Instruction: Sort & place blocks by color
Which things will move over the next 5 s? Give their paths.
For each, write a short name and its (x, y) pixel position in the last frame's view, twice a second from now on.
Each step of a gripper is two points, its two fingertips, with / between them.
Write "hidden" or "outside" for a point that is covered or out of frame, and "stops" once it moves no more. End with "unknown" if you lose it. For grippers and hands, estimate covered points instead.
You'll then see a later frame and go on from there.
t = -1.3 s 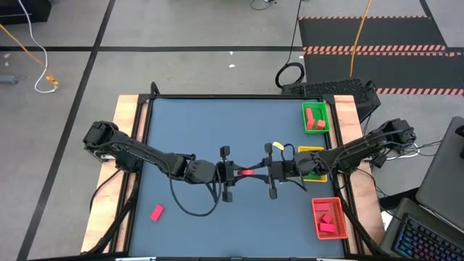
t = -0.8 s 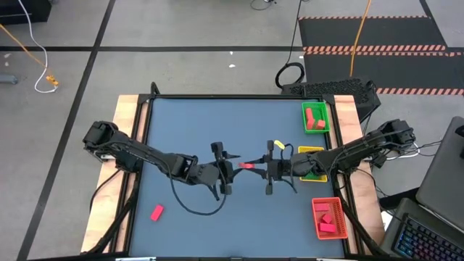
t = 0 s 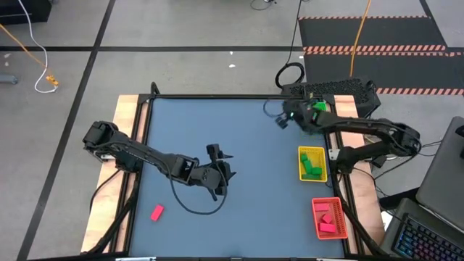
pink block: (157, 212) (157, 212) (157, 212) (157, 212) (157, 212) (157, 212) hidden hidden hidden hidden (203, 194)
robot's left gripper: (233, 157)/(236, 172) (233, 158)/(236, 173) (233, 159)/(236, 174) (232, 159)/(235, 174) (226, 176)/(227, 191) (174, 191)/(180, 204) (154, 203)/(164, 213) (148, 211)/(156, 217) (153, 216)/(161, 222) (163, 212)/(167, 217) (206, 188)/(208, 195)
robot's right gripper: (285, 105)/(287, 103) (309, 102)/(311, 101) (309, 104)/(316, 101) (277, 118)/(282, 113) (255, 153)/(257, 145) (253, 177)/(253, 168) (253, 186)/(252, 176) (253, 186)/(252, 177) (253, 186)/(252, 177) (253, 185)/(252, 176) (252, 180)/(251, 170)

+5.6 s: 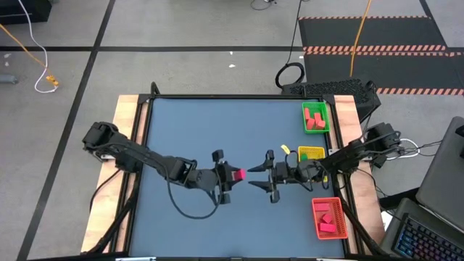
pink block: (239, 175) (242, 176) (244, 178) (244, 178) (243, 176) (243, 174) (244, 176) (271, 198) (302, 218) (319, 223) (320, 220)
robot's left gripper: (241, 171)/(242, 179) (244, 171)/(245, 180) (246, 175)/(247, 184) (246, 175)/(247, 184) (246, 175)/(247, 183) (242, 169)/(243, 178) (235, 166)/(238, 184) (232, 166)/(235, 183) (233, 162)/(235, 177) (232, 153)/(235, 168) (232, 156)/(234, 171)
robot's right gripper: (249, 180)/(248, 170) (244, 182)/(244, 170) (243, 180)/(243, 165) (242, 179)/(242, 167) (242, 178)/(242, 171) (242, 178)/(242, 171) (242, 179)/(242, 172) (262, 200)/(261, 194) (298, 216)/(300, 213) (316, 228)/(320, 226) (324, 219)/(329, 215)

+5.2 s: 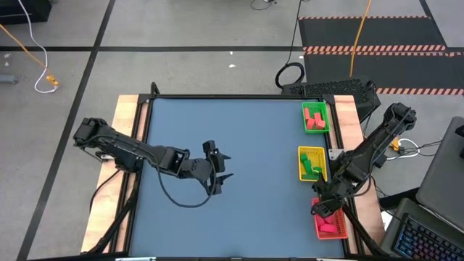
robot's left gripper: (231, 158)/(233, 173) (230, 160)/(232, 175) (232, 157)/(235, 172) (240, 154)/(241, 170) (235, 152)/(236, 161) (204, 152)/(204, 152) (192, 157)/(192, 157) (188, 158)/(188, 158) stops
robot's right gripper: (325, 218)/(330, 214) (320, 217)/(323, 213) (288, 193)/(287, 186) (270, 177)/(269, 167) (276, 166)/(276, 164) (285, 162)/(285, 162) (292, 160)/(292, 160) (296, 164)/(296, 164) (293, 159)/(293, 159) stops

